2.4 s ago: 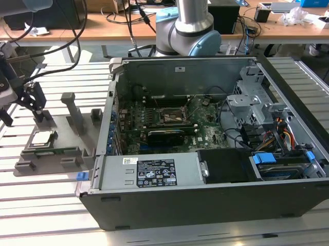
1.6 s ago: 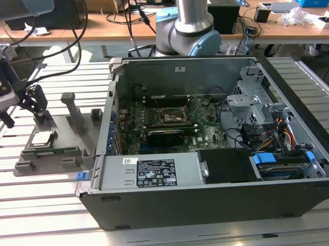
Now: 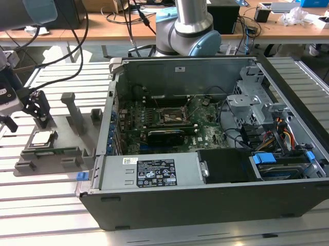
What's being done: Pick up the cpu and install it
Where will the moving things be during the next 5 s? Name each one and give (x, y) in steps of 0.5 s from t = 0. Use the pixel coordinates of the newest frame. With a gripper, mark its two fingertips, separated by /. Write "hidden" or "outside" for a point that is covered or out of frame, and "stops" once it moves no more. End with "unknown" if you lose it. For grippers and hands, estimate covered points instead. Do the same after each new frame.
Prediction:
gripper: (43, 132)/(16, 135) (44, 133)/(17, 137) (45, 134)/(17, 138) (45, 135)/(18, 138) (46, 136)/(19, 139) (46, 136)/(19, 140) (47, 137)/(20, 141) (47, 137)/(20, 141) (47, 138)/(21, 142) stops

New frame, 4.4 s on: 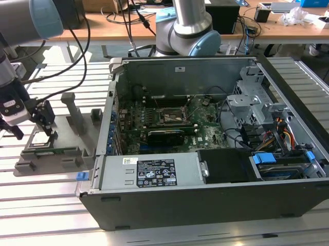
gripper: (48, 139)/(21, 143) (48, 140)/(22, 143) (49, 141)/(23, 145) (50, 142)/(24, 145) (52, 140)/(26, 144) (53, 141)/(27, 144) (53, 141)/(27, 144) (52, 142)/(29, 145) (49, 143)/(32, 145) stops

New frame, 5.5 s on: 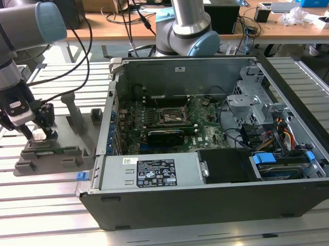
square silver CPU: (39, 135) (37, 132) (34, 129) (32, 126) (31, 124) (30, 124) (29, 122) (27, 119) (25, 117) (23, 114) (21, 110)
gripper: (48, 140)/(30, 142) (45, 136)/(28, 139) (43, 133)/(25, 135) (41, 130)/(23, 132) (41, 129)/(22, 131) (40, 128)/(22, 130) (40, 127)/(21, 129) (38, 125)/(19, 127) (37, 122)/(18, 124) (35, 119)/(15, 121) (33, 116)/(13, 118)

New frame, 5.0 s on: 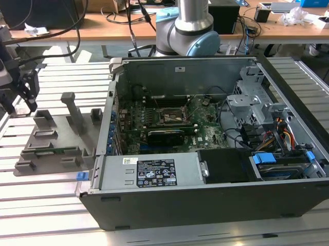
square silver CPU: (21, 110) (19, 107) (16, 103) (14, 99) (11, 95) (9, 91) (6, 87) (4, 82) (2, 78) (1, 75) (0, 71)
gripper: (33, 116)/(13, 118) (30, 112)/(10, 114) (28, 108)/(7, 110) (26, 105)/(5, 107) (23, 101)/(2, 104) (21, 98)/(0, 100) (18, 93)/outside (15, 88)/outside (13, 84)/outside (11, 81)/outside (9, 78)/outside

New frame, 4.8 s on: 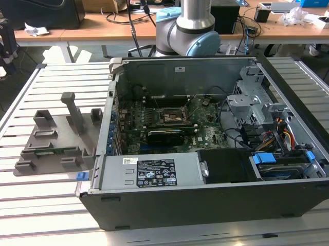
square silver CPU: (0, 72) (0, 68) (0, 65) (0, 65) (5, 64) (11, 64) (19, 63) (27, 63) (35, 63) (43, 63) (50, 63)
gripper: (10, 79)/outside (7, 74)/outside (6, 72)/outside (7, 72)/outside (13, 71)/outside (24, 71)/(0, 73) (33, 70)/(10, 72) (41, 70)/(18, 72) (48, 70)/(25, 72) (56, 69)/(33, 72) (63, 69)/(40, 71)

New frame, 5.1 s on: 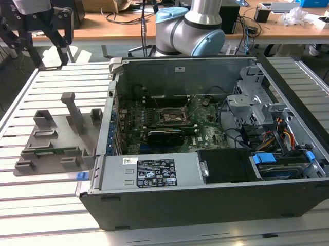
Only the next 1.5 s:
square silver CPU: (51, 63) (60, 62) (69, 62) (79, 62)
gripper: (65, 69)/(42, 71) (74, 69)/(51, 71) (81, 69)/(59, 70) (89, 68)/(67, 70)

